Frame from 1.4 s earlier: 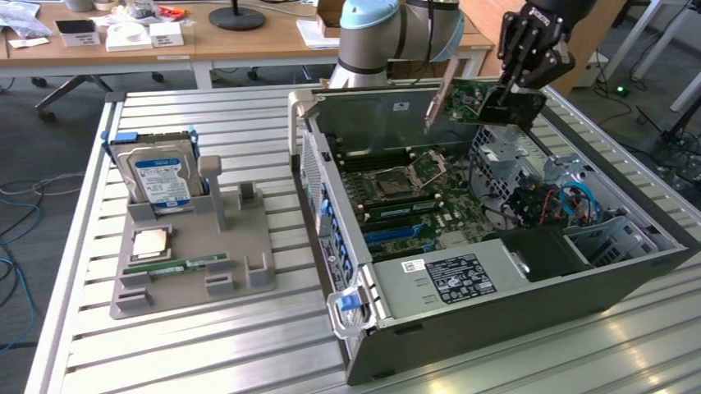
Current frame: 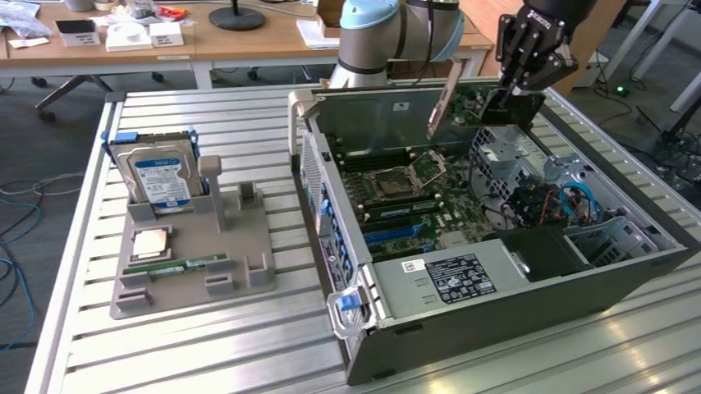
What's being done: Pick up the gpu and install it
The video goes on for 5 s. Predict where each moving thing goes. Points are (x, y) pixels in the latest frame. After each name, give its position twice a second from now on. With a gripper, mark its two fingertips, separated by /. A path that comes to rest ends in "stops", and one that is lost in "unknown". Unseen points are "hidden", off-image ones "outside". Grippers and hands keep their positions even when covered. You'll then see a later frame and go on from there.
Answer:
green graphics card with black heatsink: (491, 105) (491, 106) (491, 107) (491, 108) (488, 109) (483, 110) (482, 111) (482, 111) (480, 112) stops
gripper: (500, 99)/(505, 106) (501, 100)/(507, 107) (502, 101)/(508, 108) (501, 102)/(507, 109) (497, 103)/(503, 110) (493, 103)/(499, 110) (491, 103)/(497, 110) (491, 103)/(497, 110) (490, 104)/(496, 111) stops

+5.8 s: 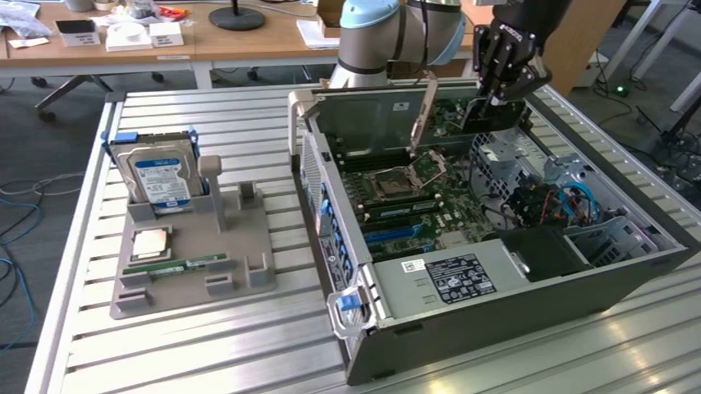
green graphics card with black heatsink: (471, 115) (469, 116) (466, 116) (464, 117) (462, 117) (460, 118) (459, 118) (458, 118) stops
gripper: (479, 108)/(485, 115) (476, 108)/(482, 116) (475, 109)/(480, 116) (473, 109)/(479, 117) (471, 109)/(477, 117) (470, 110)/(476, 117) (469, 111)/(474, 118) (468, 112)/(474, 119) stops

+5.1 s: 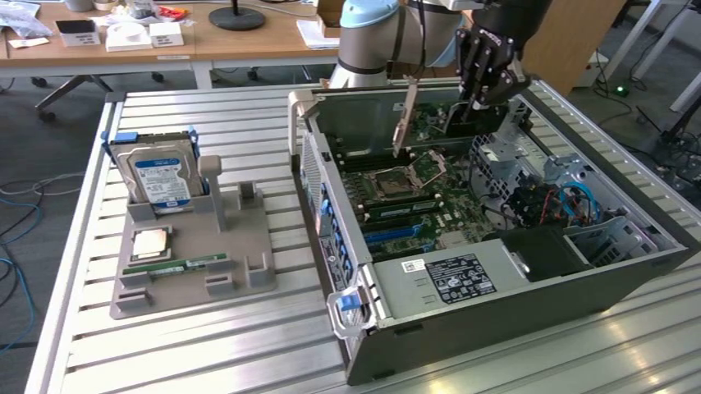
green graphics card with black heatsink: (452, 119) (449, 120) (446, 120) (443, 121) (439, 121) (438, 123) (436, 126) (435, 127) (435, 129) stops
gripper: (462, 112)/(468, 119) (458, 112)/(463, 120) (454, 113)/(460, 120) (451, 113)/(457, 120) (449, 114)/(454, 122) (447, 117)/(453, 125) (446, 120)/(451, 127) (445, 121)/(450, 129) (445, 121)/(450, 129) (444, 124)/(450, 131) (443, 128)/(448, 135)

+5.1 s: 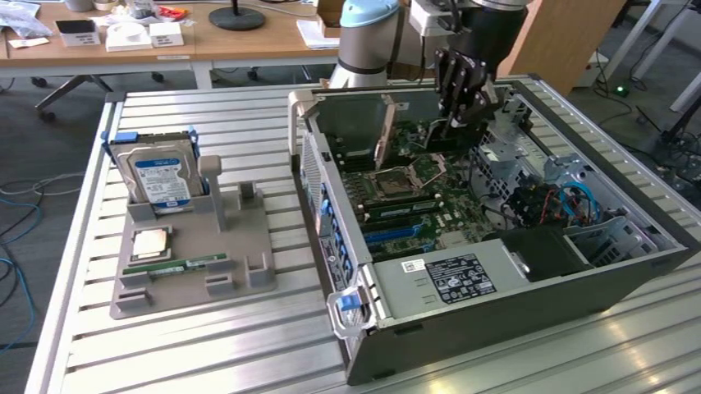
green graphics card with black heatsink: (434, 135) (432, 139) (431, 142) (429, 145) (428, 148) (427, 149) (427, 151) (428, 154) (429, 157) (430, 161) (431, 162)
gripper: (443, 129)/(448, 136) (441, 132)/(446, 140) (440, 135)/(445, 143) (439, 138)/(444, 146) (437, 141)/(442, 149) (436, 144)/(441, 151) (436, 145)/(441, 152) (437, 147)/(442, 154) (439, 150)/(444, 158) (441, 153)/(446, 161) (442, 155)/(447, 163)

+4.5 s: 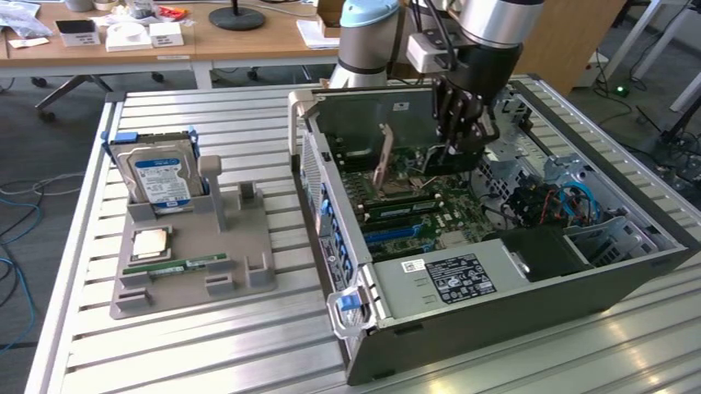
green graphics card with black heatsink: (430, 161) (431, 162) (431, 164) (431, 166) (429, 169) (427, 171) (425, 175) (423, 178) (422, 180) stops
gripper: (441, 153)/(446, 161) (442, 155)/(447, 163) (442, 157)/(447, 165) (441, 158)/(446, 166) (440, 161)/(444, 169) (438, 165)/(443, 173) (436, 168)/(441, 176) (435, 170)/(439, 178) stops

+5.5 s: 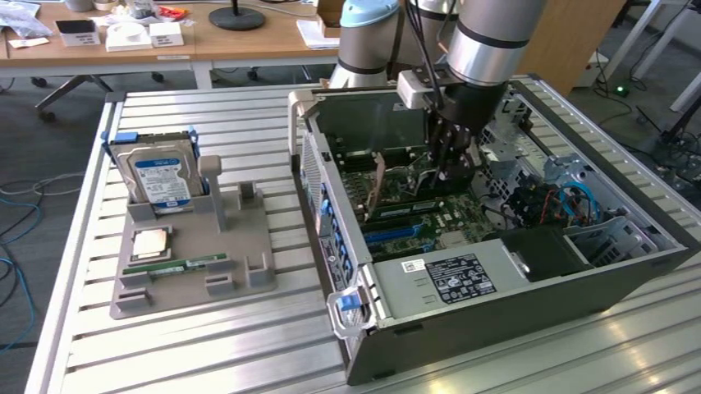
green graphics card with black heatsink: (419, 186) (419, 188) (418, 190) (417, 193) (415, 195) (414, 196) (412, 198) (411, 199) (410, 200) stops
gripper: (432, 177)/(437, 185) (432, 180)/(436, 188) (431, 182)/(435, 190) (429, 185)/(434, 193) (428, 187)/(432, 195) (426, 189)/(430, 197) (424, 190)/(429, 198) (423, 192)/(427, 200) (422, 193)/(426, 201) stops

